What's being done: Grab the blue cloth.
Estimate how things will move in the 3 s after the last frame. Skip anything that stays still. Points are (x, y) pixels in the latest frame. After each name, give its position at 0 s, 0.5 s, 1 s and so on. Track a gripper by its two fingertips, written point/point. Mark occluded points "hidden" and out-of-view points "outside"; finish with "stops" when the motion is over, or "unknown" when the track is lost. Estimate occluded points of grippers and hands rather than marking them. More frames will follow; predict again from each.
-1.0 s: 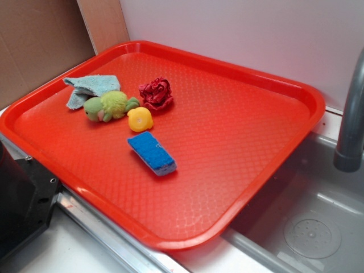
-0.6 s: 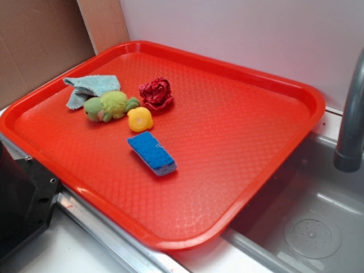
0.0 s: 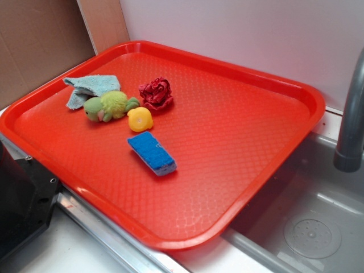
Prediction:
light blue cloth: (91, 89) (91, 89) (91, 89) (91, 89) (90, 90) (86, 86) (89, 69)
robot's right gripper: outside (35, 41)/(80, 24) (47, 72)/(86, 53) (60, 93)/(94, 75) (71, 101)/(100, 86) (74, 97)/(90, 91) (88, 65)/(101, 64)

